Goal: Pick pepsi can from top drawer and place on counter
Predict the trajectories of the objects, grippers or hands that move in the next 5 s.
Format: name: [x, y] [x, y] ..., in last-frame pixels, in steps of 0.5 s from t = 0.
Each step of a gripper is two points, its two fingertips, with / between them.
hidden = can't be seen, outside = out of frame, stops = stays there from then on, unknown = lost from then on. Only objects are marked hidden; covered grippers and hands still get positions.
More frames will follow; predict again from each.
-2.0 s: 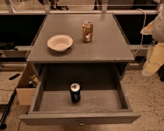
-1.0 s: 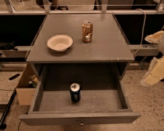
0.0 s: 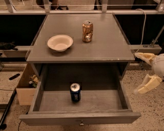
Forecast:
white gripper with cream fingers: [135, 54]/[135, 92] [135, 56]/[135, 93] [129, 61]/[129, 97] [121, 69]/[120, 102] [113, 76]/[111, 107] [111, 76]/[107, 107] [110, 76]/[104, 107] [103, 76]/[95, 104] [98, 75]/[89, 98] [96, 75]/[87, 99] [95, 75]/[86, 101]

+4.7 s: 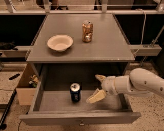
blue pepsi can: [75, 93] [75, 93] [75, 93] [75, 93] [75, 93] [75, 93] [75, 93] [75, 91] [74, 88] stops
white gripper with cream fingers: [96, 76]/[87, 102] [94, 75]/[85, 101] [91, 76]/[82, 101] [88, 76]/[77, 101] [85, 77]/[74, 101] [84, 77]/[73, 100] [83, 79]/[72, 99] [81, 81]/[72, 98] [77, 85]/[73, 93] stops

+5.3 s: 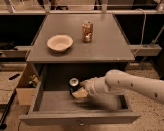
blue pepsi can: [74, 88] [74, 87] [74, 87] [73, 87] [74, 87] [80, 85] [92, 76] [105, 61] [106, 54] [107, 51] [108, 48]
white gripper with cream fingers: [77, 84]/[73, 94] [78, 85]/[73, 93] [78, 85]/[73, 92] [77, 84]/[73, 92] [79, 84]/[74, 94] [85, 82]/[80, 93] [97, 73]/[91, 85] [111, 59]/[104, 71] [112, 52]/[105, 64] [113, 49]/[107, 60] [113, 46]/[107, 57]

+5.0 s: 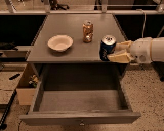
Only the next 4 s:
blue pepsi can: [108, 48] [110, 43] [111, 37] [108, 36] [103, 37] [100, 39] [100, 39] [100, 39] [101, 39]
white gripper with cream fingers: [113, 46]/[107, 57] [115, 41]/[109, 51] [117, 35]/[111, 44] [113, 34]/[108, 42] [108, 35]/[103, 43] [105, 36]/[100, 44] [104, 37]/[100, 44] [106, 35]/[100, 46] [111, 31]/[100, 52]

